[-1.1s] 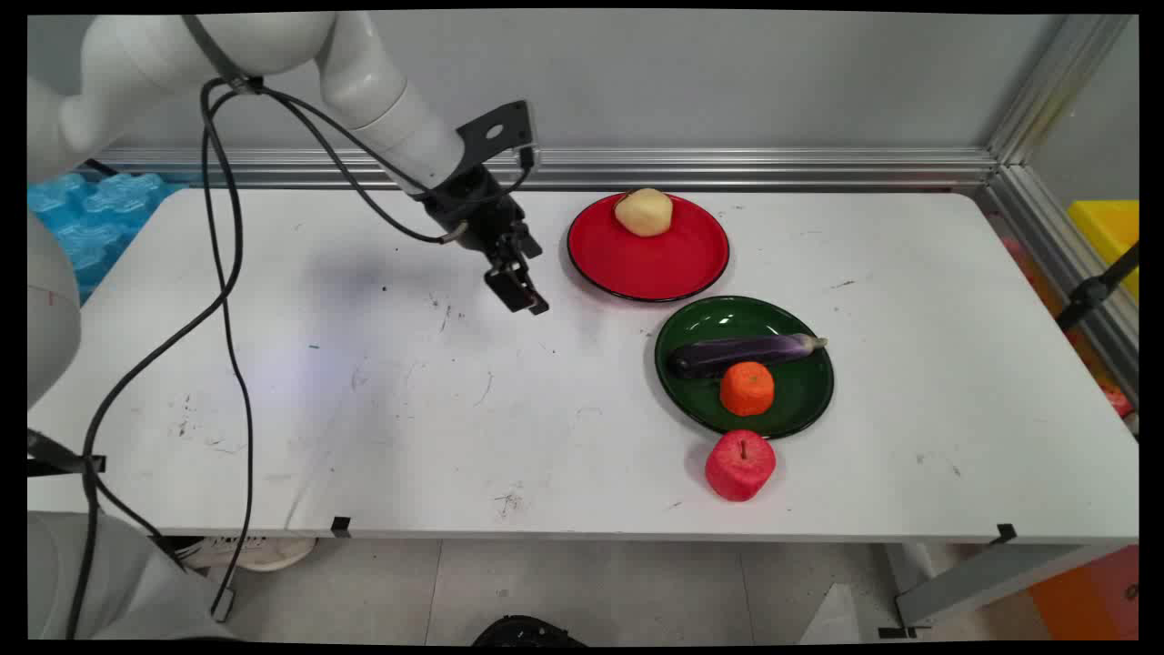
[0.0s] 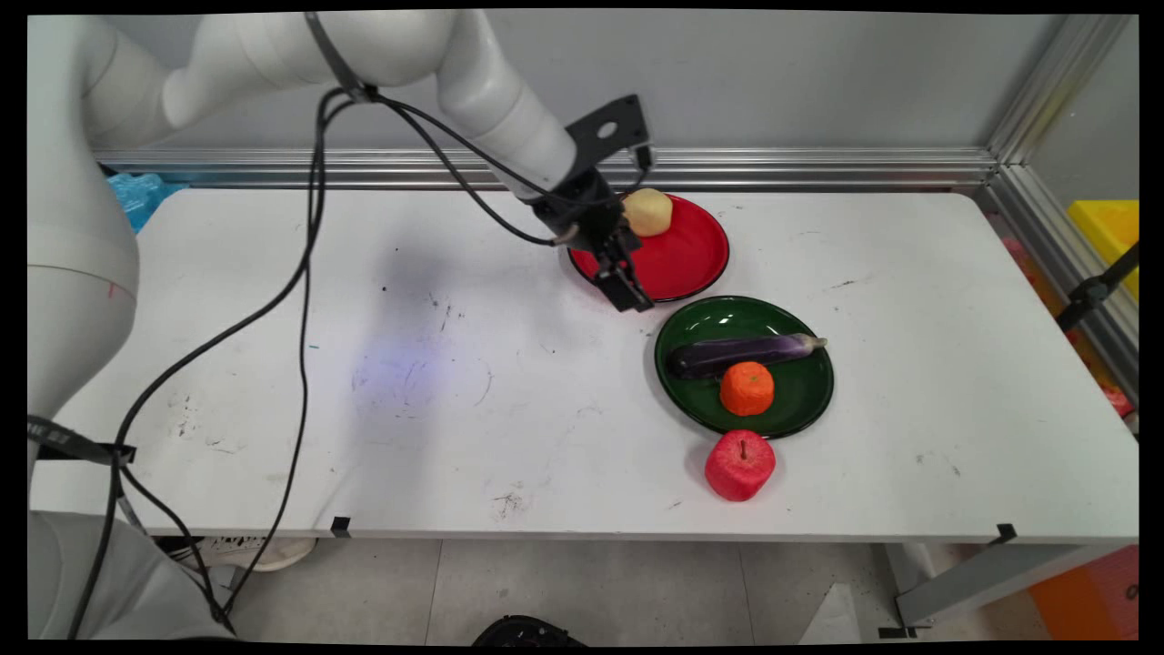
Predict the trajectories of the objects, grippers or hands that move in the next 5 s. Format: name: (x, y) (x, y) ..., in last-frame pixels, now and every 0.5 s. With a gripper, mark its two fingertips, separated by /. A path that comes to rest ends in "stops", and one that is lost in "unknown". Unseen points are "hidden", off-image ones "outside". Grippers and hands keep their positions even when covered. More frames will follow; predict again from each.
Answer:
purple eggplant: (742, 353) (742, 353) (742, 353) (742, 353) (742, 353) (744, 352) (753, 331) (683, 319) (609, 307) (561, 306) (547, 309)
robot gripper: (644, 307)/(635, 246) (675, 333)/(667, 270) (691, 354)/(684, 297) (699, 373)/(693, 324) (697, 377)/(693, 337) (700, 375)/(697, 346) (702, 348)/(698, 322) (634, 331)/(633, 306) (557, 320)/(558, 295) (508, 315)/(512, 290) (497, 318)/(504, 295)

